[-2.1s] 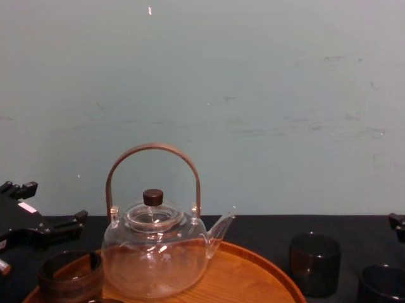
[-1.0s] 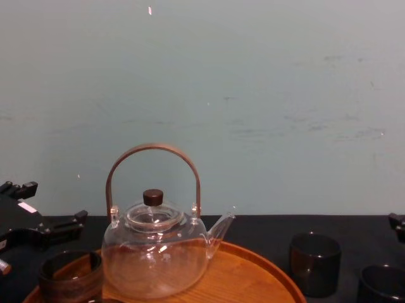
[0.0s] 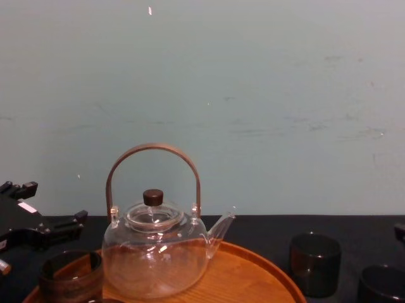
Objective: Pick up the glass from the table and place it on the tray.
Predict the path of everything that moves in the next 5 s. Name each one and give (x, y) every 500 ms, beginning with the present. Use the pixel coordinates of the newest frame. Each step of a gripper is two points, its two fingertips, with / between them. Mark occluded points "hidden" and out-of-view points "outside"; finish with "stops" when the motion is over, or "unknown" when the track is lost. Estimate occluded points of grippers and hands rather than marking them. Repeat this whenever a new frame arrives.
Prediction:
dark tinted glass: (383, 290) (383, 290) (383, 290) (383, 290) (383, 290) (383, 290) (383, 290) (381, 290) (378, 289) (373, 284) (351, 280)
right gripper: (397, 230)/(404, 203) (384, 251)/(404, 222) outside outside outside outside (364, 302)/(404, 280) (353, 302)/(397, 283) (351, 302)/(391, 285) (344, 300)/(384, 278) (321, 296)/(361, 270)

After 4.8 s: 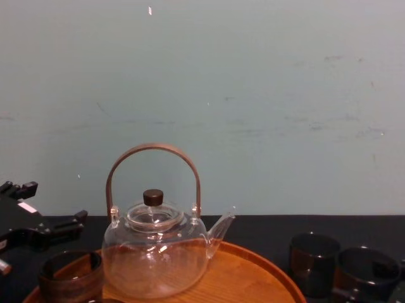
dark tinted glass: (366, 278) (328, 283) (290, 287) (260, 294) (226, 300) (209, 302) (196, 302) stops
right gripper: (334, 295)/(375, 269) (302, 299)/(340, 271) (269, 302)/(306, 273) (232, 302)/(268, 283) (202, 302)/(236, 296) (186, 302)/(220, 300) (174, 302)/(208, 302) (171, 302)/(211, 302) (176, 302)/(218, 290) (226, 297)/(269, 262) (304, 286)/(346, 243)

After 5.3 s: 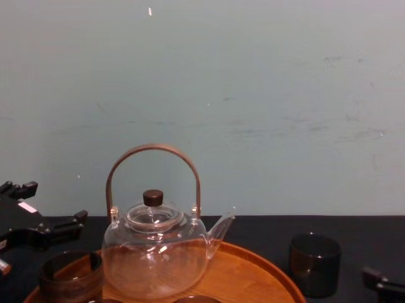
right gripper: (364, 276)/(404, 244) (364, 274)/(404, 245) (357, 273)/(398, 245) (339, 271)/(381, 245) (322, 269)/(363, 244) (308, 262)/(347, 238) (297, 260)/(335, 237) (293, 259)/(330, 236) stops

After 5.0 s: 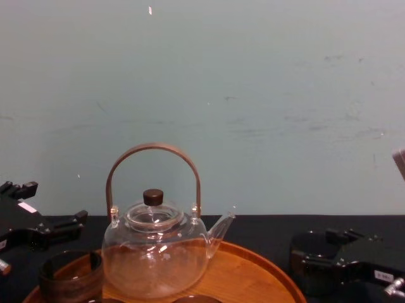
dark tinted glass: (315, 264) (315, 264) (315, 264) (315, 264) (315, 264) (315, 264) (315, 264) (318, 262) (308, 245) (288, 247) (266, 254)
right gripper: (294, 258)/(328, 236) (294, 258)/(328, 236) (294, 258)/(328, 236) (294, 258)/(328, 236) (294, 258)/(328, 236) (294, 258)/(328, 236) (294, 258)/(328, 236) (297, 256)/(330, 234) (288, 239)/(322, 215) (269, 241)/(301, 215) (247, 249)/(279, 222)

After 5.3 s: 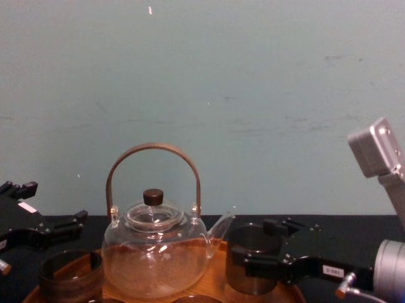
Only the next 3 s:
dark tinted glass: (253, 259) (249, 267) (248, 272) stops
right gripper: (234, 254)/(265, 226) (230, 264)/(261, 234) (228, 269)/(259, 240) (228, 270)/(262, 239) (240, 254)/(273, 222) (294, 218)/(330, 189) (367, 228)/(392, 199)

